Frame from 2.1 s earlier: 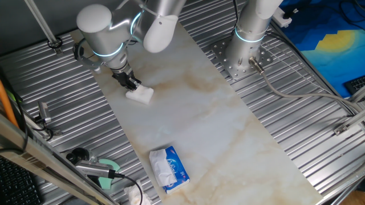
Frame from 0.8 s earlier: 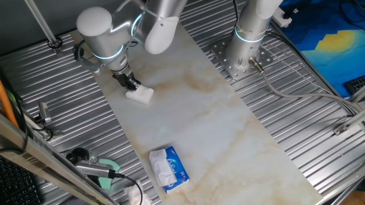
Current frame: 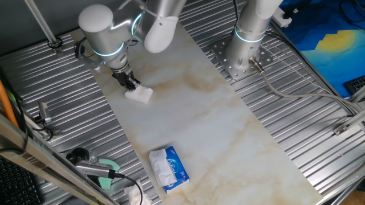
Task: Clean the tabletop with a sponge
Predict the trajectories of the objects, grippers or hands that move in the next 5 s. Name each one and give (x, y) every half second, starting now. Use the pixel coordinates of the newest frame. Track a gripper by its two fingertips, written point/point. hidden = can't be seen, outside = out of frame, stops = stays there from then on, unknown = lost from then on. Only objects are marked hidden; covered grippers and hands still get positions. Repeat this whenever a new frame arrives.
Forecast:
white sponge: (139, 93) (138, 92) (136, 91) (131, 89) (125, 88) (121, 91) (117, 93) (120, 99) (123, 104) (125, 108) (126, 105)
gripper: (131, 90)/(131, 90) (130, 89)/(130, 89) (127, 87)/(127, 87) (122, 86)/(122, 86) (116, 85)/(116, 85) (110, 88)/(110, 88) (111, 92)/(111, 92) (112, 96)/(112, 96) (115, 101)/(115, 101) (119, 104)/(119, 104) (119, 99)/(119, 99)

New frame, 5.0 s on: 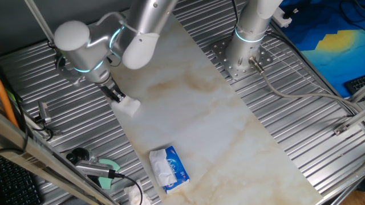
white sponge: (126, 105) (127, 98) (127, 92) (130, 89) (132, 86) (135, 83) (136, 81) (137, 78) (137, 76) (137, 74) (136, 72)
gripper: (119, 100)/(119, 100) (119, 94)/(119, 94) (120, 88)/(120, 88) (123, 84)/(123, 84) (125, 82)/(125, 82) (128, 79)/(128, 79) (129, 77)/(129, 77) (130, 75)/(130, 75) (130, 72)/(130, 72) (130, 71)/(130, 71) (129, 69)/(129, 69)

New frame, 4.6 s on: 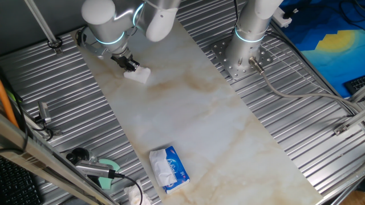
white sponge: (137, 74) (136, 72) (134, 69) (134, 67) (134, 65) (135, 65) (138, 65) (141, 67) (143, 72) (145, 79) (147, 83)
gripper: (130, 70)/(130, 70) (128, 68)/(128, 68) (126, 66)/(126, 66) (123, 64)/(123, 64) (125, 62)/(125, 62) (129, 61)/(129, 61) (132, 62)/(132, 62) (134, 66)/(134, 66) (137, 71)/(137, 71) (138, 76)/(138, 76) (141, 79)/(141, 79)

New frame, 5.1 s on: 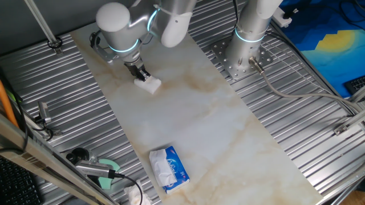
white sponge: (148, 84) (151, 82) (155, 80) (157, 76) (158, 72) (158, 70) (155, 67) (153, 64) (150, 61) stops
gripper: (142, 79)/(142, 79) (146, 79)/(146, 79) (148, 75)/(148, 75) (151, 70)/(151, 70) (152, 67)/(152, 67) (151, 66)/(151, 66) (147, 63)/(147, 63) (145, 61)/(145, 61) (143, 59)/(143, 59) stops

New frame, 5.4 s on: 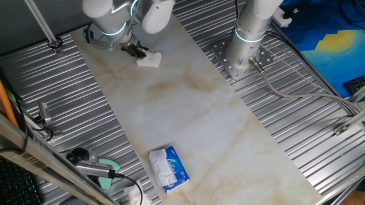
white sponge: (149, 60) (149, 60) (149, 59) (150, 59) (151, 60) (154, 60) (157, 61) (159, 61) (159, 61) (158, 59) (157, 57)
gripper: (141, 58)/(141, 58) (141, 58)/(141, 58) (142, 58)/(142, 58) (142, 57)/(142, 57) (144, 57)/(144, 57) (147, 57)/(147, 57) (150, 58)/(150, 58) (153, 59)/(153, 59) (152, 58)/(152, 58) (147, 58)/(147, 58) (149, 58)/(149, 58)

